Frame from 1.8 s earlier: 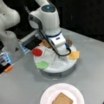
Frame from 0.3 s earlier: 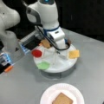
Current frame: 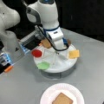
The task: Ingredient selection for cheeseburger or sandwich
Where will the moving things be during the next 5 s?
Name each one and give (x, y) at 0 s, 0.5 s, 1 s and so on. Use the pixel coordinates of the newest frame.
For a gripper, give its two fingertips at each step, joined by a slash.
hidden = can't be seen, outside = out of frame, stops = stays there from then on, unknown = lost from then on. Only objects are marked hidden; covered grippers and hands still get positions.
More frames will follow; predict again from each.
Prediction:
gripper: (57, 53)/(53, 46) (53, 51)/(53, 44) (49, 52)/(52, 44) (46, 52)/(52, 44) (42, 51)/(50, 42) (37, 51)/(45, 40) (35, 53)/(43, 41) (33, 58)/(41, 45) (32, 59)/(38, 46) (30, 62)/(35, 49) (33, 65)/(37, 52)

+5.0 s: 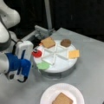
gripper: (33, 65)/(37, 52) (33, 67)/(37, 54) (33, 69)/(36, 57) (34, 71)/(36, 59) (35, 71)/(37, 60) (36, 72)/(37, 60) (36, 71)/(37, 60) (36, 68)/(36, 64) (36, 66)/(36, 66) (36, 67)/(36, 66) (36, 71)/(37, 62)

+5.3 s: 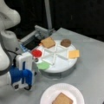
gripper: (37, 72)/(38, 61) (38, 73)/(40, 61) (40, 73)/(41, 61) (41, 74)/(43, 61) (41, 75)/(43, 63) (42, 73)/(43, 61) (40, 73)/(41, 61) (40, 72)/(41, 60) (40, 72)/(41, 60) (40, 69)/(40, 64) (40, 67)/(40, 66)

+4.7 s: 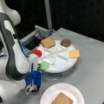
green lettuce slice: (43, 66) (43, 66) (39, 68) (37, 70) (39, 71) (45, 76) (52, 81) (54, 89) (56, 91) (59, 93) (61, 96)
gripper: (40, 68)/(40, 66) (39, 67)/(39, 67) (35, 69)/(35, 68) (32, 70)/(32, 70) (34, 71)/(34, 71) (40, 76)/(40, 75) (48, 79)/(48, 79) (48, 89)/(48, 88) (50, 90)/(50, 89) (54, 91)/(54, 90) (56, 94)/(56, 94)

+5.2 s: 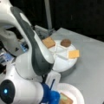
green lettuce slice: (62, 97) (62, 98) (62, 98) (62, 98) (61, 99) (61, 99) (62, 99) (63, 100) (64, 100) (63, 100) (63, 100)
gripper: (56, 95)/(57, 95) (56, 96)/(57, 96) (56, 96)/(57, 96) (56, 97)/(56, 96) (56, 97)/(56, 97) (56, 97)/(56, 97) (56, 98)/(56, 97) (56, 99)/(57, 98) (58, 99)/(58, 99) (57, 101)/(58, 98) outside/(60, 93)

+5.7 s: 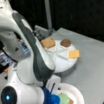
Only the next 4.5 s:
gripper: outside/(59, 90) (54, 102)/(60, 86) (56, 87)/(65, 72) (54, 72)/(64, 59) (48, 57)/(58, 47) (47, 52)/(57, 43) (48, 50)/(57, 42) (47, 50)/(55, 43) (47, 53)/(55, 46) (48, 54)/(56, 47)

